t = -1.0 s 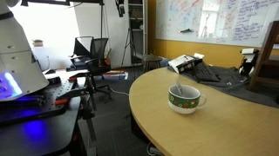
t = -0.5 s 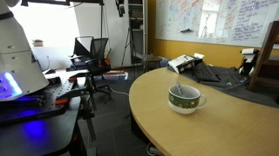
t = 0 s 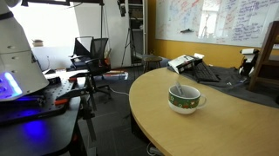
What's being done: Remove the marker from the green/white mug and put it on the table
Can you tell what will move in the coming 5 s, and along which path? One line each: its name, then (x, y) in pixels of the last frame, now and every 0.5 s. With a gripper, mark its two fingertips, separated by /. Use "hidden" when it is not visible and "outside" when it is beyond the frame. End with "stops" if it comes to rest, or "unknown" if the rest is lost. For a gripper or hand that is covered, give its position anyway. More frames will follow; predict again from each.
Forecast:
gripper: (125, 13)/(124, 16) (141, 15)/(142, 18) (155, 30)/(162, 29) (167, 58)/(179, 54) (170, 71)/(183, 66) (170, 71)/(183, 66) (173, 78)/(187, 72) (180, 89)/(188, 85) (180, 96)/(188, 93) (178, 95)/(184, 93) (184, 92)/(184, 92)

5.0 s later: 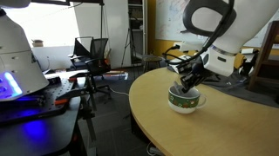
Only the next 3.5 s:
grey marker with blue cap: (180, 94) (180, 94) (180, 93) (181, 91) (165, 76) (152, 66) (151, 80) (156, 90)
gripper: (184, 92)/(184, 92) (179, 95)/(188, 92) (177, 97)/(187, 94) (183, 95)/(187, 94) (170, 74)/(174, 73) (149, 65)/(153, 65) (150, 80)/(154, 81) (153, 80)/(163, 84)

